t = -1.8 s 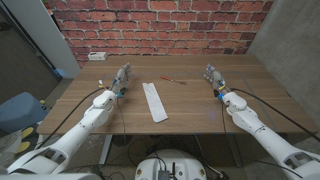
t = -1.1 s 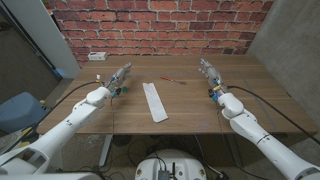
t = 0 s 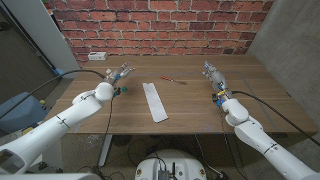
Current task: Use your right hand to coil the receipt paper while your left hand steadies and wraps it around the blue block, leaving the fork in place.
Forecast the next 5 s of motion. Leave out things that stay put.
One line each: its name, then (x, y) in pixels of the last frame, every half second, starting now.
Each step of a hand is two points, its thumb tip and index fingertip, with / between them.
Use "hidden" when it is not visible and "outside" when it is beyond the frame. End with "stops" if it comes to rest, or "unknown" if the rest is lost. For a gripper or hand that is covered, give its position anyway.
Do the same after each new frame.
left robot hand: (135, 69)/(129, 64) (134, 74)/(129, 67) (132, 76)/(128, 70) (130, 79)/(126, 73) (128, 82)/(124, 77) (126, 85)/(122, 81) (125, 88)/(121, 83) (124, 90)/(122, 85) (124, 91)/(122, 87) stops

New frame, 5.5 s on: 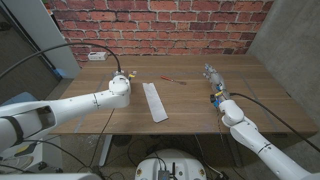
small teal block: hidden hidden hidden hidden (146, 87) (149, 88) (153, 91) (153, 94) (152, 97) stops
left robot hand: (123, 90)/(125, 87) (126, 89)/(128, 85) (129, 88)/(132, 84) (135, 87)/(139, 84) (142, 87)/(146, 84) (147, 89)/(152, 86) (150, 92)/(155, 89) (151, 95)/(155, 92) (150, 97)/(155, 95) (150, 98)/(155, 96) (150, 98)/(157, 97)
right robot hand: (203, 75)/(206, 66) (204, 76)/(207, 67) (205, 77)/(207, 69) (205, 80)/(208, 71) (206, 82)/(209, 73) (207, 83)/(210, 74) (208, 85)/(211, 75) (208, 86)/(211, 77) stops

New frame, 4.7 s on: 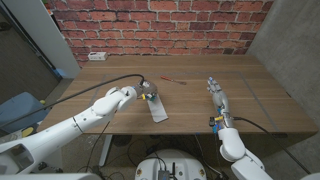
left robot hand: (150, 98)/(155, 96) (151, 99)/(157, 97) (153, 99)/(158, 98) (153, 99)/(158, 97) (152, 98)/(158, 95) (152, 95)/(158, 91) (152, 92)/(156, 86) (151, 91)/(154, 84) (147, 91)/(149, 85) (142, 92)/(145, 86) (139, 93)/(141, 86)
right robot hand: (207, 89)/(210, 79) (208, 88)/(210, 79) (208, 88)/(211, 78) (208, 86)/(211, 77) (207, 85)/(209, 76) (206, 84)/(207, 75) (204, 84)/(202, 76) (200, 86)/(195, 79) (193, 87)/(190, 82) (185, 88)/(184, 84) (180, 89)/(179, 86)

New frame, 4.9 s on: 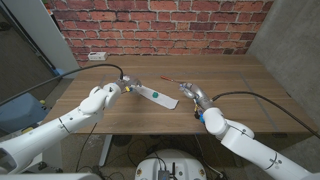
small teal block: (155, 95) (155, 95) (155, 95) (155, 95) (156, 96) (156, 97) (157, 96) (159, 97) (160, 98) (161, 101) (161, 103)
white receipt paper strip: (156, 97) (156, 97) (156, 97) (156, 97) (157, 98) (158, 99) (159, 99) (161, 99) (162, 100) (163, 103) (162, 105)
left robot hand: (139, 93)/(141, 86) (137, 93)/(139, 85) (136, 93)/(138, 85) (136, 92)/(138, 85) (138, 91)/(140, 84) (139, 89)/(141, 83) (140, 87)/(142, 82) (143, 85)/(145, 81) (145, 85)/(147, 81) (147, 85)/(150, 81) (148, 86)/(151, 83)
right robot hand: (181, 89)/(179, 86) (178, 90)/(177, 88) (177, 91)/(176, 89) (177, 92)/(176, 90) (177, 94)/(175, 91) (178, 96)/(174, 93) (177, 98)/(172, 95) (174, 101)/(170, 99) (173, 105)/(170, 104) (174, 108)/(171, 107) (174, 109)/(172, 106)

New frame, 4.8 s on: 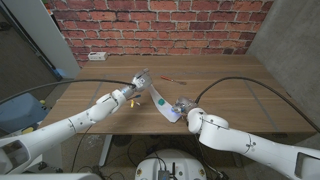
small teal block: (162, 102) (159, 104) (156, 103) (153, 101) (150, 97) (151, 94) (153, 92) (154, 92) stops
white receipt paper strip: (163, 104) (161, 106) (159, 106) (155, 104) (152, 101) (153, 97) (155, 95) (156, 94) (156, 93) stops
left robot hand: (149, 85)/(151, 82) (148, 88)/(151, 84) (146, 89)/(149, 85) (144, 88)/(147, 84) (142, 87)/(145, 82) (142, 85)/(145, 80) (142, 84)/(146, 80) stops
right robot hand: (174, 110)/(172, 109) (174, 107)/(173, 102) (174, 104)/(173, 97) (173, 102)/(171, 96) (171, 100)/(168, 95) (168, 101)/(165, 96) (163, 101)/(162, 96) (159, 101)/(160, 96) stops

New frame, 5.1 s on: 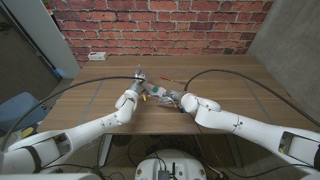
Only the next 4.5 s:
white receipt paper strip: (157, 91) (159, 90) (161, 91) (162, 92) (163, 93) (164, 94) (166, 96) (167, 97) (169, 97) (170, 97)
left robot hand: (144, 82)/(147, 77) (147, 80)/(150, 75) (151, 78)/(154, 74) (156, 81)/(158, 77) (159, 84)/(162, 80) (162, 85)/(165, 82) (164, 87)/(167, 83) (166, 87)/(169, 83) (168, 89)/(171, 85) (170, 91)/(174, 88)
right robot hand: (158, 101)/(161, 96) (159, 100)/(162, 95) (160, 100)/(163, 94) (160, 100)/(163, 94) stops

